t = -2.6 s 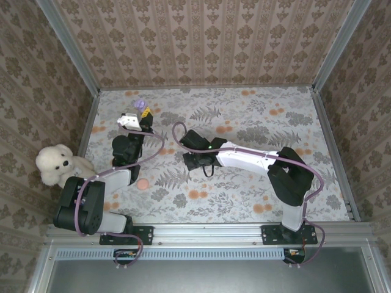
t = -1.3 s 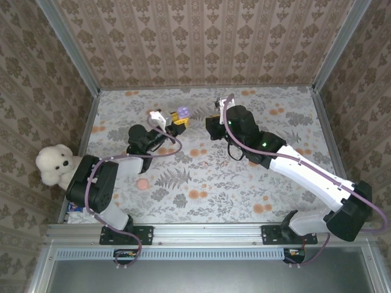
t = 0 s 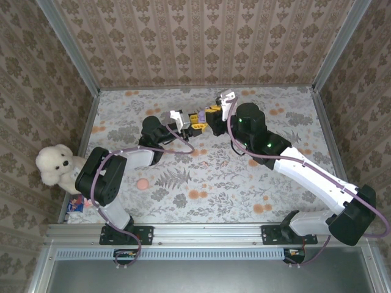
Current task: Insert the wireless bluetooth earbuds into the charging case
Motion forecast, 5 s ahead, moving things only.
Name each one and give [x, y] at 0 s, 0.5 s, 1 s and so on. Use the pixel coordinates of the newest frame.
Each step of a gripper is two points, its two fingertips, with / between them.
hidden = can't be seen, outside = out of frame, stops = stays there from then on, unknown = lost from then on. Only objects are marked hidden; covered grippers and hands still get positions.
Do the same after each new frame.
robot's left gripper: [206, 120]/[207, 124] [206, 120]/[207, 124] [206, 120]/[207, 124] [206, 119]/[208, 123] [206, 119]/[207, 122] [206, 118]/[207, 122] [206, 117]/[207, 121] [205, 118]/[207, 122] [202, 115]/[204, 118] [195, 105]/[197, 105] [198, 127]/[200, 126]
robot's right gripper: [207, 110]/[210, 109] [206, 112]/[209, 110] [205, 113]/[208, 111] [205, 115]/[208, 113] [202, 115]/[206, 113] [197, 113]/[209, 106] [209, 85]/[223, 83] [204, 104]/[213, 103] [211, 116]/[220, 116] [218, 126]/[230, 127] [217, 126]/[229, 128]

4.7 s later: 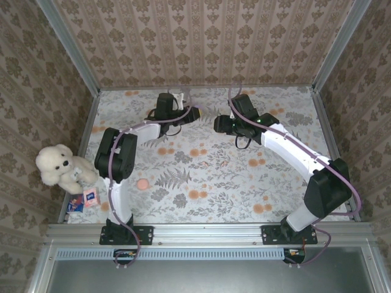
purple charging case: [199, 110] hidden hidden [200, 130] stops
robot's left gripper: [198, 114]/[200, 113] [198, 130]/[200, 129] [196, 133]/[202, 130] [175, 127]/[184, 123] [128, 116]/[145, 106] [106, 120]/[119, 106] [104, 120]/[116, 105] [105, 120]/[117, 106] [105, 121]/[117, 106] [107, 120]/[118, 106] [123, 118]/[136, 106]
robot's right gripper: [218, 125]/[230, 127] [218, 125]/[230, 127] [218, 120]/[237, 122] [220, 115]/[242, 118] [173, 153]/[191, 150] [148, 184]/[160, 169] [147, 190]/[154, 173] [143, 192]/[149, 175] [141, 190]/[146, 176] [145, 189]/[149, 179] [167, 186]/[172, 177]

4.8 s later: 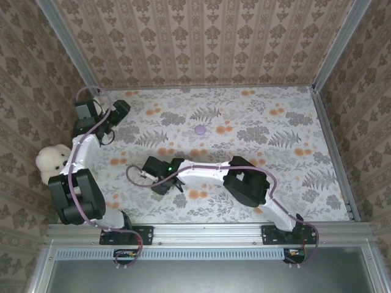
pink charging case: hidden hidden [179, 182] [179, 182] hidden hidden [179, 182] hidden hidden hidden [209, 122]
robot's left gripper: [115, 121]/[127, 107] [137, 112]/[152, 102] [138, 105]/[156, 98] [119, 113]/[137, 103] [115, 116]/[131, 104] [119, 118]/[135, 105] [119, 117]/[135, 104] [120, 117]/[136, 104] [121, 117]/[137, 105] [145, 122]/[162, 114] [177, 128]/[190, 127]
robot's right gripper: [159, 187]/[163, 178] [173, 186]/[182, 177] [174, 163]/[193, 149] [179, 154]/[198, 145] [177, 180]/[190, 168] [176, 191]/[186, 176] [176, 188]/[185, 175] [177, 188]/[184, 177] [178, 182]/[185, 175] [194, 138]/[204, 138] [205, 120]/[212, 124]

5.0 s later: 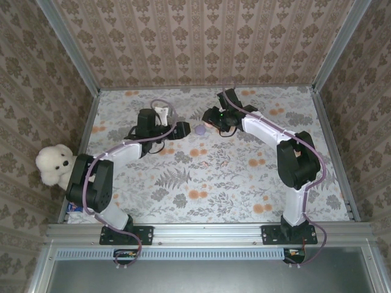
pink charging case: [209, 122] [206, 120] [204, 118] [202, 117] [201, 117] [200, 117] [199, 116] [199, 117] [201, 120] [205, 123] [206, 126]
robot's left gripper: [177, 128]/[190, 127] [188, 123]/[196, 123] [194, 124]/[201, 124] [198, 121]/[204, 122] [199, 121]/[204, 121] [201, 120]/[203, 120] [200, 119]/[202, 119] [196, 119]/[197, 119] [201, 124]/[202, 125] [206, 126]/[207, 127] [207, 130]/[207, 131]
robot's right gripper: [205, 120]/[213, 125] [204, 116]/[209, 123] [203, 112]/[207, 121] [199, 114]/[203, 122] [198, 115]/[202, 123] [198, 115]/[202, 123] [197, 113]/[202, 123] [216, 106]/[223, 118] [216, 120]/[226, 122] [209, 127]/[218, 127] [210, 125]/[218, 125]

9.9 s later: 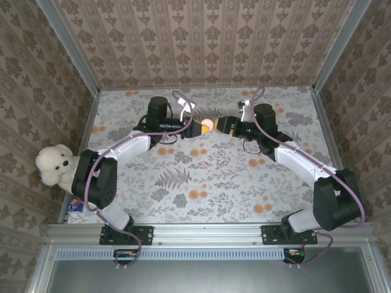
robot's left gripper: [207, 128]/[208, 130] [207, 128]/[208, 129] [206, 129]/[207, 130] [206, 129]/[207, 130] [206, 129]/[207, 130] [207, 129]/[207, 130] [207, 128]/[208, 129] [206, 127]/[209, 130] [197, 120]/[201, 125] [197, 119]/[202, 125] [199, 127]/[204, 132]
robot's right gripper: [215, 123]/[223, 125] [206, 121]/[214, 122] [211, 122]/[218, 123] [211, 123]/[218, 124] [210, 129]/[214, 130] [210, 126]/[213, 127] [210, 126]/[211, 126] [211, 126]/[211, 126] [216, 126]/[217, 126] [219, 123]/[220, 122] [214, 131]/[215, 131]

